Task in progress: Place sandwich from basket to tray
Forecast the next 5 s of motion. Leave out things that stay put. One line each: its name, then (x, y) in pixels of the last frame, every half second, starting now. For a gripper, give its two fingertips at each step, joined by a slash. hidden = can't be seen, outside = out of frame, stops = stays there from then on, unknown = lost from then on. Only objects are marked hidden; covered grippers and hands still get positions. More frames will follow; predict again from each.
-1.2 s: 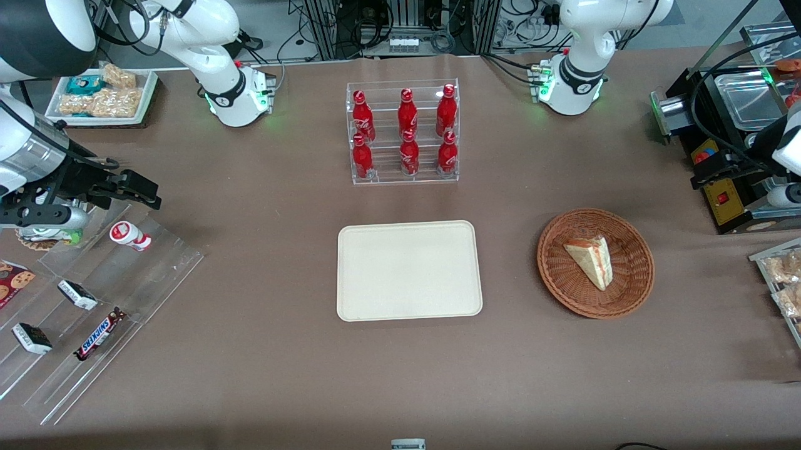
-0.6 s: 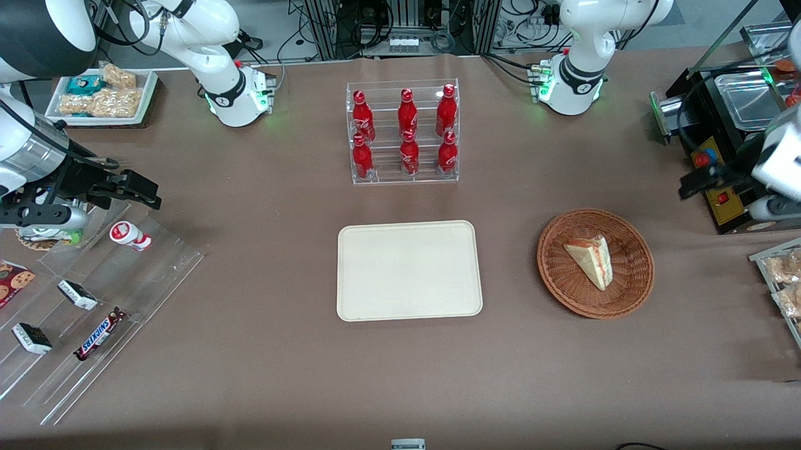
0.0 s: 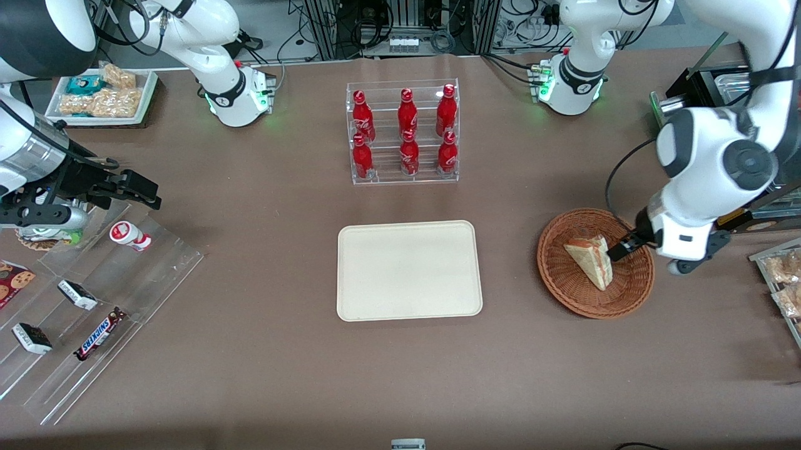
triangular sandwich: (592, 260) (592, 260) (592, 260) (595, 263) (566, 268) (488, 267) (436, 267) (418, 275) stops
gripper: (614, 255)/(642, 234) (596, 257)/(622, 234) (586, 255)/(611, 234) (592, 256)/(602, 247) (579, 257)/(584, 254) (479, 248)/(485, 247) (428, 237)/(434, 237) (417, 258)/(423, 257) (406, 260)/(429, 259) (454, 277)/(493, 265) (564, 262)/(605, 242)

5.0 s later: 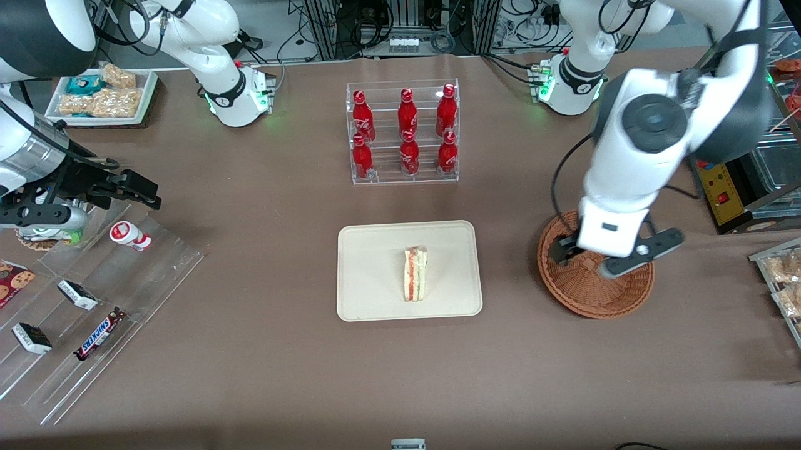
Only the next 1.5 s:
gripper: (564, 262)/(605, 242) (646, 207)/(694, 195) (661, 190)/(710, 186) (654, 189)/(703, 187)

